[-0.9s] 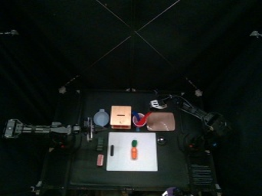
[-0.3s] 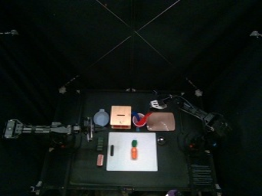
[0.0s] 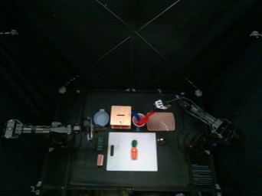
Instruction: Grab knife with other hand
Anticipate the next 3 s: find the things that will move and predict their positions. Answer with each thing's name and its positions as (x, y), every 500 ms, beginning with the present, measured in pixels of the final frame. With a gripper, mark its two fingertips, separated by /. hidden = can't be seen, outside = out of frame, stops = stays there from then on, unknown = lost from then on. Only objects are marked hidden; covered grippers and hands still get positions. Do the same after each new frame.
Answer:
red plastic knife: (145, 118) (147, 118) (143, 125) (137, 131) (134, 132) stops
robot's left gripper: (106, 129)/(106, 129) (106, 128)/(106, 128) (110, 129)/(110, 129) (114, 130)/(113, 139) (123, 131)/(122, 140) (124, 133)/(124, 137) (124, 132)/(124, 138)
robot's right gripper: (153, 110)/(154, 110) (158, 113)/(159, 112) (151, 126)/(151, 124) (145, 133)/(145, 131) stops

